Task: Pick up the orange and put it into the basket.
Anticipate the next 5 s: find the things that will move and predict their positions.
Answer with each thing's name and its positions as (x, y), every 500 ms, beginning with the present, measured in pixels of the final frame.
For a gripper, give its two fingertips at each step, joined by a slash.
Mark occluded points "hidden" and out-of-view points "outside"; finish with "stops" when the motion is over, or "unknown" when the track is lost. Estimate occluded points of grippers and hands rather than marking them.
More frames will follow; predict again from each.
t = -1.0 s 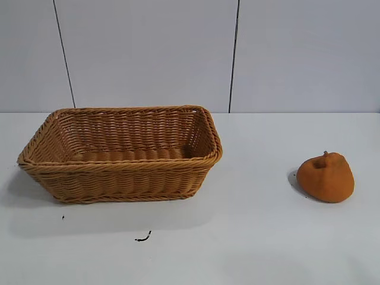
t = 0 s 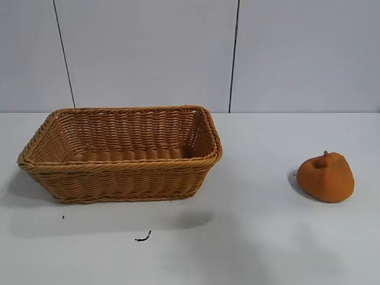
orange fruit: (325, 178) (325, 178) (325, 178) (325, 158) (322, 121) (320, 85) (239, 75) (157, 118) (145, 139) (138, 151) (138, 151)
black robot gripper: outside (325, 85)/(379, 90) (296, 162)/(356, 167) (298, 156)/(349, 158) (304, 120)/(341, 119) (311, 85)/(333, 79) (231, 76)/(250, 71) (150, 119)/(168, 113) (127, 129)/(167, 124) (149, 86)/(204, 85) (263, 77)/(317, 76)

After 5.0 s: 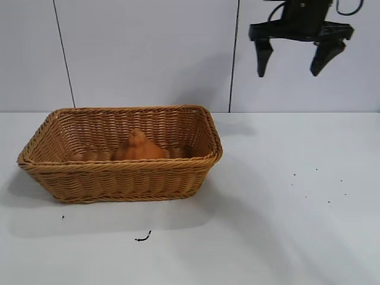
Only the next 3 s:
black robot gripper: (261, 77)/(315, 75) (293, 78)/(348, 81) (335, 96)/(376, 100) outside outside outside outside

